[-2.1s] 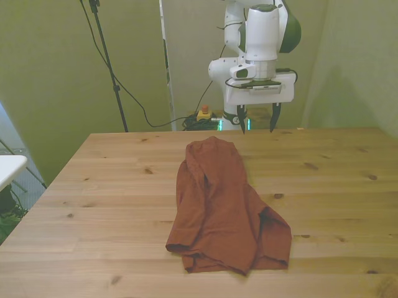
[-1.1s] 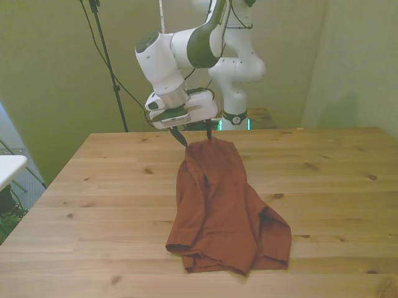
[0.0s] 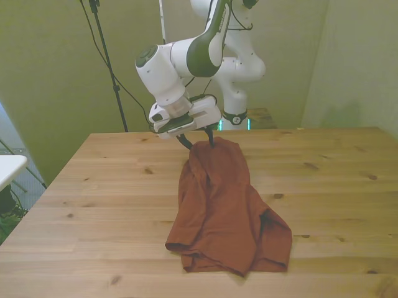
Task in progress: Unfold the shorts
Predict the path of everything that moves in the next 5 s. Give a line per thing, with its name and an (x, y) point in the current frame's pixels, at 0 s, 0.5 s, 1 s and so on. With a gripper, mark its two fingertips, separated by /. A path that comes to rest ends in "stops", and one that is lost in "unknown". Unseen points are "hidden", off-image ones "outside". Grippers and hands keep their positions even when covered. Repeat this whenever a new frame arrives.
rust-orange shorts: (225, 210) (226, 211) (227, 209) (228, 207) (231, 205) (233, 205) stops
gripper: (194, 150)/(212, 144) (199, 149)/(207, 146) (202, 144)/(202, 144) (226, 132)/(226, 132) (245, 125)/(245, 125) (260, 127)/(260, 127) (267, 133)/(267, 133) (270, 137)/(271, 136) (283, 142)/(291, 137) (288, 151)/(311, 144) (217, 172)/(249, 175)

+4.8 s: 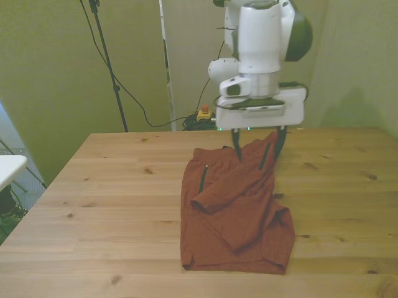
rust-orange shorts: (236, 206) (236, 206) (236, 206) (236, 206) (236, 206) (236, 207) (238, 208) (247, 210) (259, 214) (268, 217) (272, 218)
gripper: (249, 156)/(280, 153) (203, 182)/(232, 191) (198, 191)/(221, 205) (202, 197)/(219, 207) (207, 200)/(214, 205) (223, 195)/(224, 195) (276, 198)/(276, 198) (319, 224)/(319, 224) (347, 234)/(347, 234) (364, 234)/(364, 234) (373, 223)/(377, 222)

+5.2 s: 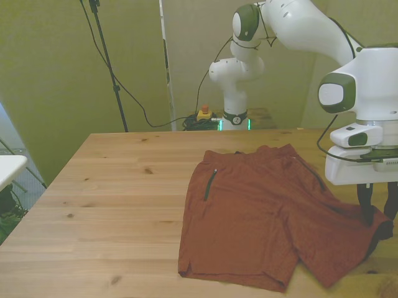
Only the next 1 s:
gripper: (372, 220)/(382, 220) (360, 191)/(394, 188) (267, 154)/(302, 161)

